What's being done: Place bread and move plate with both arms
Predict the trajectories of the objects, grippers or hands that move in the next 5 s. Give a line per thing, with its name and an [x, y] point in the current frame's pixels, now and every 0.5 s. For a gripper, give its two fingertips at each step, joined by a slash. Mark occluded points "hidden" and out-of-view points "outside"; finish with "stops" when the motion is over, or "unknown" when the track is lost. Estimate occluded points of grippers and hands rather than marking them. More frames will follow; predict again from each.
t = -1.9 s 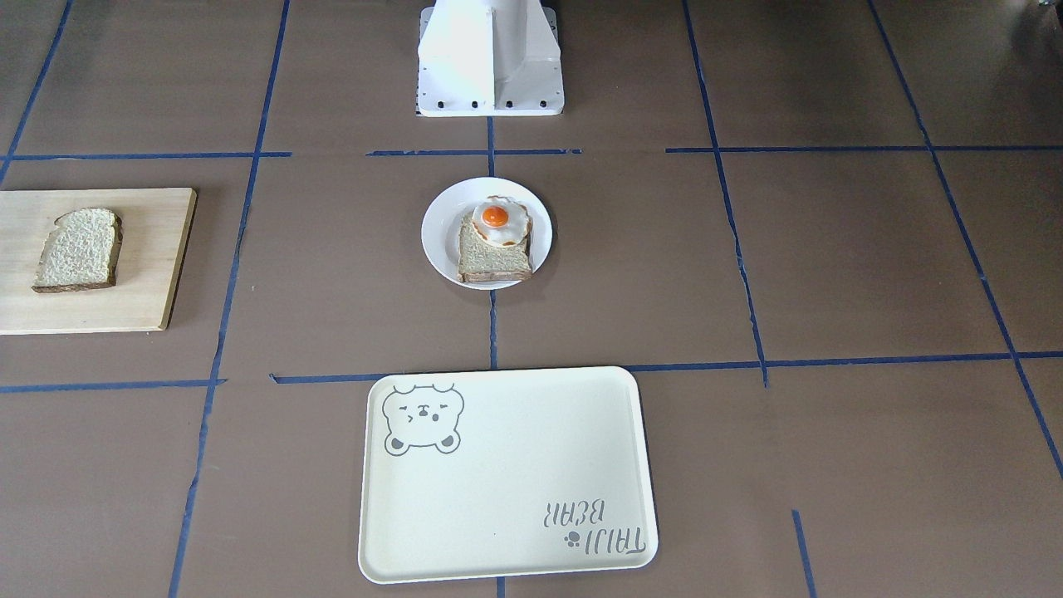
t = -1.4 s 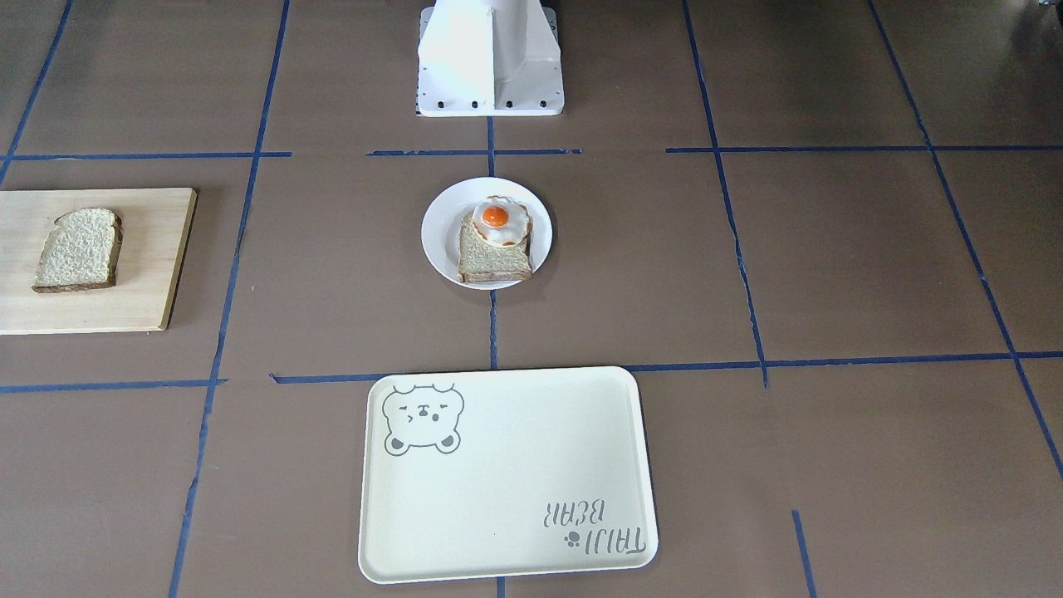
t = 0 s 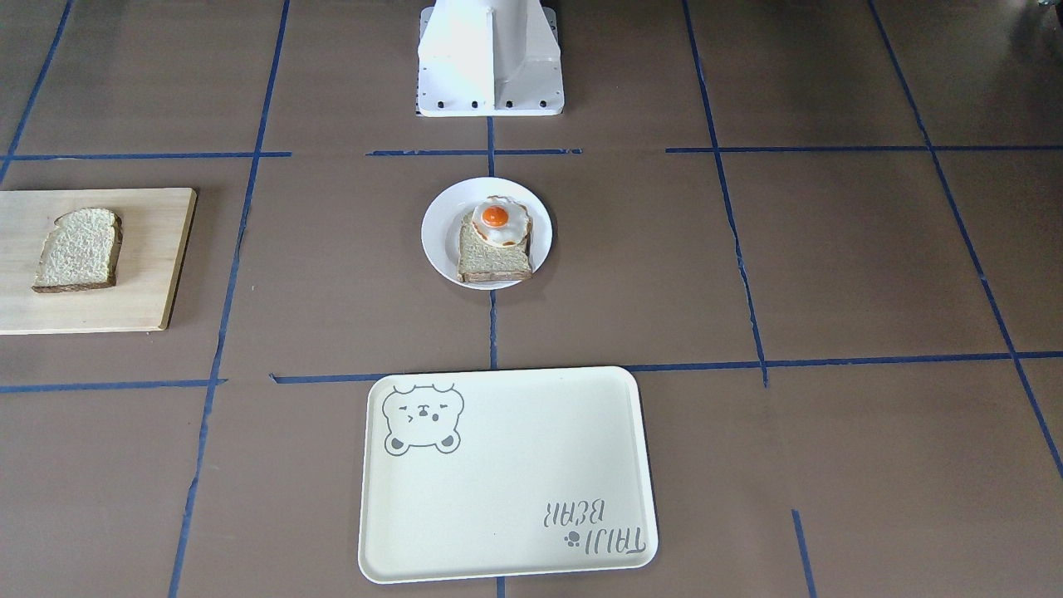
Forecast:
plain bread slice: [78, 249] [78, 249] [78, 249] [78, 249] [78, 249] [78, 249] [73, 249] [69, 249] [74, 252] [102, 259] [141, 268]
robot's right gripper: outside outside outside [46, 252]/outside [66, 254]/[22, 256] [66, 256]/[34, 257] [60, 254]/[37, 254] [52, 254]/[46, 254] [52, 254]/[48, 254] [41, 254]/[37, 254] [40, 255]/[37, 255]

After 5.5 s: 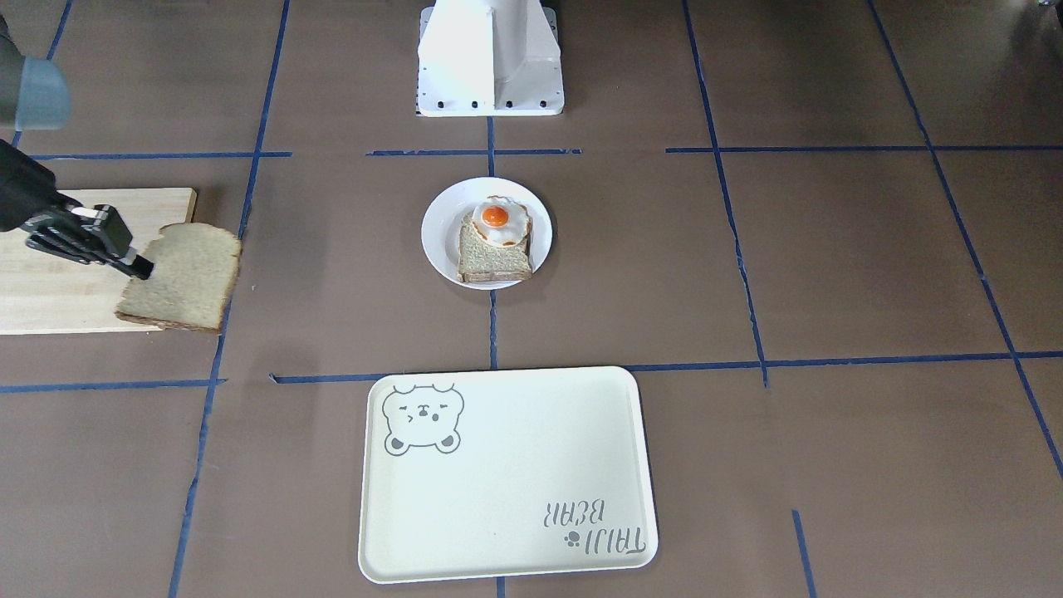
plain bread slice: [183, 277] [306, 258] [430, 239] [493, 227] stops
robot's left gripper: outside outside outside outside outside outside outside [996, 207]/[953, 201] [854, 223]/[817, 221] [737, 231]/[717, 230] [626, 223]/[610, 223]
robot's right gripper: [190, 272]/[187, 273] [386, 240]/[382, 242] [457, 226]/[454, 227] [465, 224]/[462, 225] [472, 224]/[450, 231] [439, 252]/[388, 265] [316, 287]/[257, 297] [174, 264]/[99, 277] [19, 238]/outside outside outside

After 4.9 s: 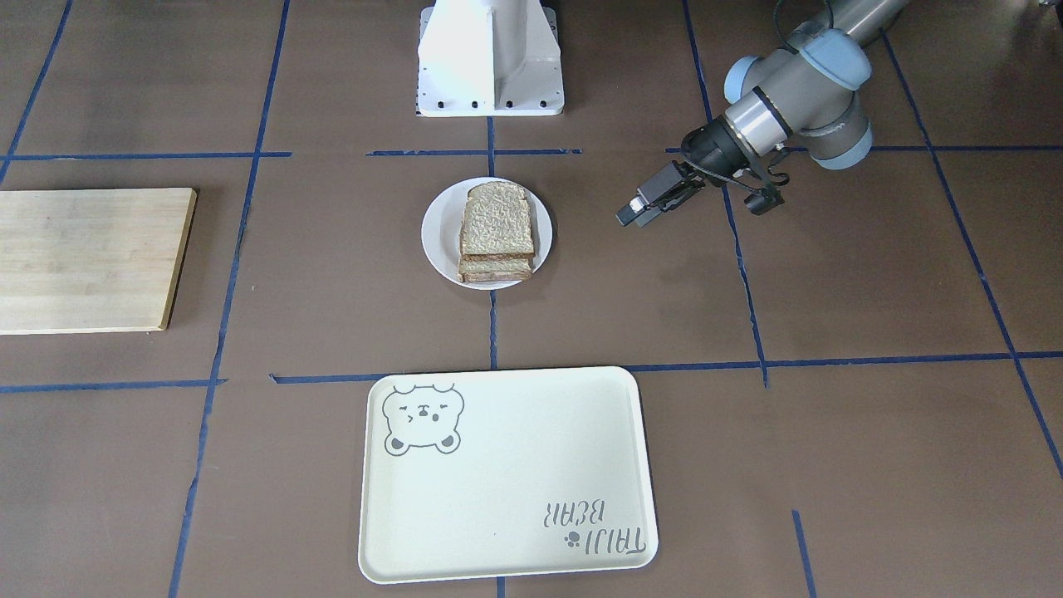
plain bread slice: [497, 221] [497, 221] [497, 221] [496, 221] [495, 222] [494, 222] [491, 230] [482, 240] [468, 250] [466, 289] [481, 371]
round white plate: [487, 233] [487, 233] [487, 233] [486, 233] [485, 234] [484, 234] [480, 234] [470, 240] [458, 249] [457, 286] [474, 365]
bread slice with egg topping: [495, 248] [495, 248] [495, 248] [495, 248] [494, 248] [493, 248] [492, 253] [484, 262] [472, 272] [473, 310] [491, 391]
robot's left gripper: [647, 225]/[631, 225] [589, 230]/[577, 231] [568, 225]/[557, 226] [556, 224]/[545, 226] [549, 224]/[538, 225] [542, 222]/[534, 223] [536, 218]/[532, 218] [527, 207]/[525, 207] [517, 215]/[516, 215] [505, 250]/[504, 249] [518, 337]/[517, 337]

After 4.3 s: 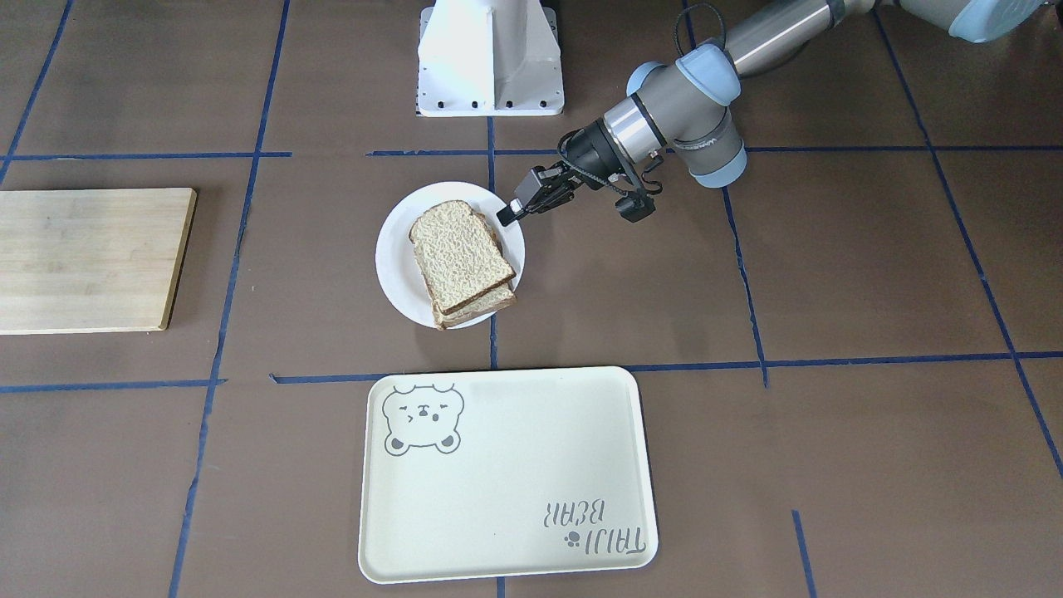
plain bread slice: [460, 256] [475, 338] [490, 420] [500, 443] [509, 449] stops
round white plate: [450, 254] [467, 333] [485, 413] [496, 436] [505, 443] [512, 448] stops
bread slice with egg topping: [465, 277] [484, 358] [503, 439] [511, 463] [517, 471] stops
robot's left gripper: [508, 229]/[506, 229] [512, 299]/[511, 299] [527, 372]/[527, 372] [539, 393]/[538, 394] [597, 396]/[578, 409] [713, 382]/[686, 401] [865, 339]/[821, 350] [1057, 282]/[990, 285] outside outside outside

